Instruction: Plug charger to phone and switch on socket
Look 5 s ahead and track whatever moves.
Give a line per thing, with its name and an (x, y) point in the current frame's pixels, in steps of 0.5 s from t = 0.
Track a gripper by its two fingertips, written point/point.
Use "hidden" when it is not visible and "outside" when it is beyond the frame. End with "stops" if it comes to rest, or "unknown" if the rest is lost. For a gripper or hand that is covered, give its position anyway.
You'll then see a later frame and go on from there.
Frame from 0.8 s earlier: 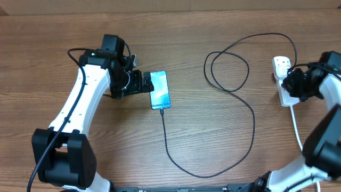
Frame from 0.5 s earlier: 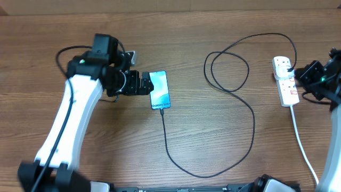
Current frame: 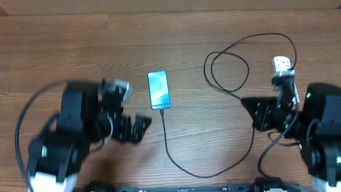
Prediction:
robot's left gripper: (123, 113)/(150, 123) (115, 139)/(142, 146) (114, 140)/(141, 145) (96, 112)/(129, 122) (94, 103)/(126, 110) (101, 108)/(129, 114) (103, 110)/(130, 116) stops
robot's right gripper: (241, 103)/(242, 103) (224, 120)/(245, 117) (221, 117)/(243, 116) (218, 114)/(239, 117) (217, 115)/(238, 118) (217, 115)/(238, 118) (217, 115)/(238, 118) (219, 115)/(240, 118) (231, 108)/(256, 108) (241, 92)/(274, 76) (243, 109)/(270, 98)

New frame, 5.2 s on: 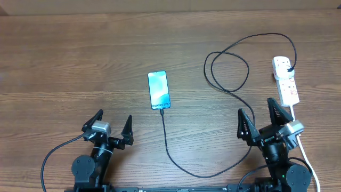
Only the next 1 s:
robot's right gripper: (241, 110)/(268, 100) (233, 113)/(256, 106) (233, 113)/(256, 107)

